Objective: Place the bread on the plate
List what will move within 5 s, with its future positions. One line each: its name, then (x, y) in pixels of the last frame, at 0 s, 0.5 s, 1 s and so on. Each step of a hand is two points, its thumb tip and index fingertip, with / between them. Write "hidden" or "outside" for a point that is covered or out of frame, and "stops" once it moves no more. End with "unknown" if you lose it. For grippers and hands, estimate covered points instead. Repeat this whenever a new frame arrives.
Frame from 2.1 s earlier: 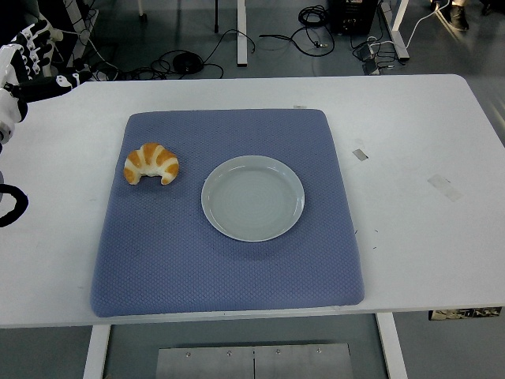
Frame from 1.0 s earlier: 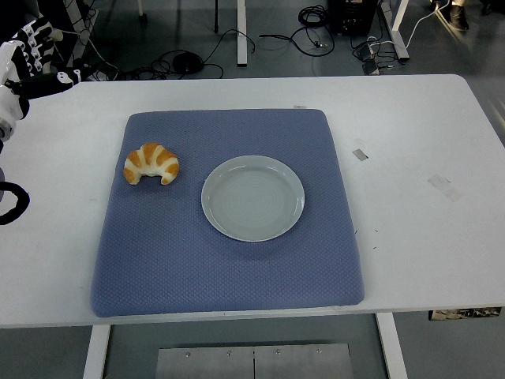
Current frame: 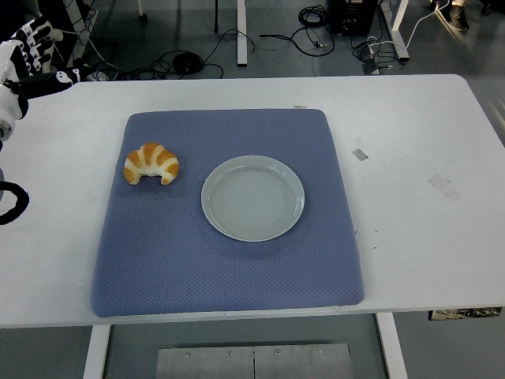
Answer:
white and black robot hand: (92, 70)/(54, 17) (94, 70)/(55, 17) (104, 77)/(67, 22) (121, 90)/(86, 30) (143, 109)/(123, 36) (153, 145)/(153, 76) (152, 163)/(159, 99) (149, 170)/(160, 110) (152, 174)/(164, 122) (151, 175)/(163, 131) (152, 174)/(163, 144)

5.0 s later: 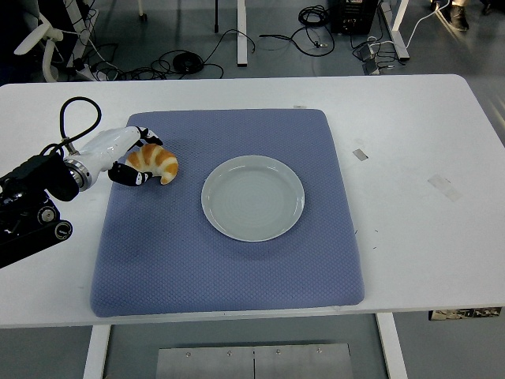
croissant: (151, 163) (152, 167) (150, 158) (170, 143) (232, 146) (252, 168) (250, 185) (248, 190) stops
white and black robot hand: (152, 174)/(163, 144) (152, 171)/(161, 151) (150, 161)/(158, 143) (170, 145)/(180, 128) (231, 148)/(242, 131) (251, 170)/(263, 154) (250, 185)/(263, 171) (248, 194)/(267, 169) (245, 183)/(272, 118) (226, 134)/(227, 60) (173, 98)/(144, 27)

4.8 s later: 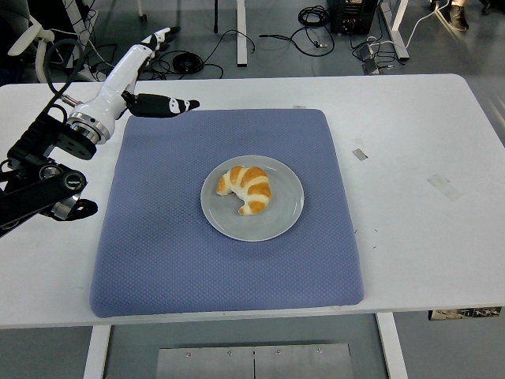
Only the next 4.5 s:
white and black robot hand: (200, 104)/(179, 29) (138, 89)/(97, 23) (116, 84)/(67, 24) (115, 83)/(66, 24) (117, 84)/(68, 24) (108, 84)/(59, 27) (113, 79)/(64, 21) (119, 76)/(70, 18) (122, 78)/(74, 19) (122, 78)/(74, 19)

